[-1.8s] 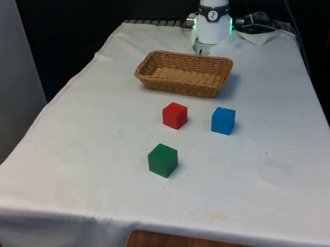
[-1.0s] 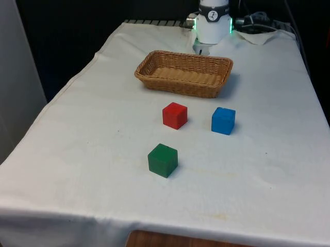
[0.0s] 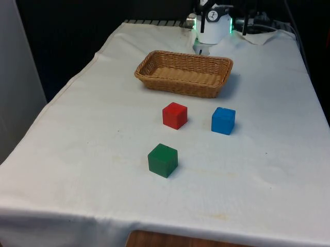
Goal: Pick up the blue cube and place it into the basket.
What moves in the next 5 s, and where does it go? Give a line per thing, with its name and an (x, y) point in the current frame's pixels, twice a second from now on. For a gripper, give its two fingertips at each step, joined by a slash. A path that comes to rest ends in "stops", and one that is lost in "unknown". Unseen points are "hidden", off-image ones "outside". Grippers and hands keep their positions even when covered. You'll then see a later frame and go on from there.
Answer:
black robot gripper: (202, 32)/(244, 34) (208, 50)/(250, 53) (213, 68)/(253, 70) (211, 80)/(251, 83) (210, 93)/(248, 95) (208, 104)/(245, 107) (205, 112)/(241, 116) (205, 116)/(240, 120) (205, 117)/(240, 121) (207, 119)/(238, 122) (210, 121)/(233, 124)

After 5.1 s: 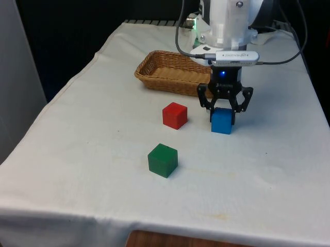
blue cube: (222, 120) (222, 113) (219, 101) (210, 87) (202, 75) (195, 64) (189, 55) (181, 52) (179, 55) (179, 61) (180, 67)
black robot gripper: (211, 121)/(233, 124) (211, 114)/(233, 116) (208, 101)/(230, 104) (199, 87)/(221, 90) (191, 75)/(213, 77) (185, 64)/(206, 66) (179, 56)/(199, 58) (171, 53)/(191, 55) (169, 55)/(188, 58) (170, 61)/(188, 64) (171, 67)/(189, 69)

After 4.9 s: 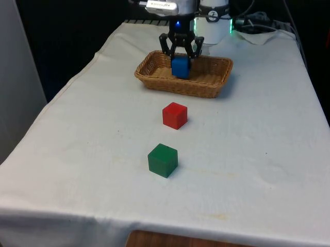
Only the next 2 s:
black robot gripper: (172, 66)/(189, 69) (170, 68)/(190, 71) (168, 67)/(189, 70) (164, 61)/(188, 64) (160, 55)/(187, 59)

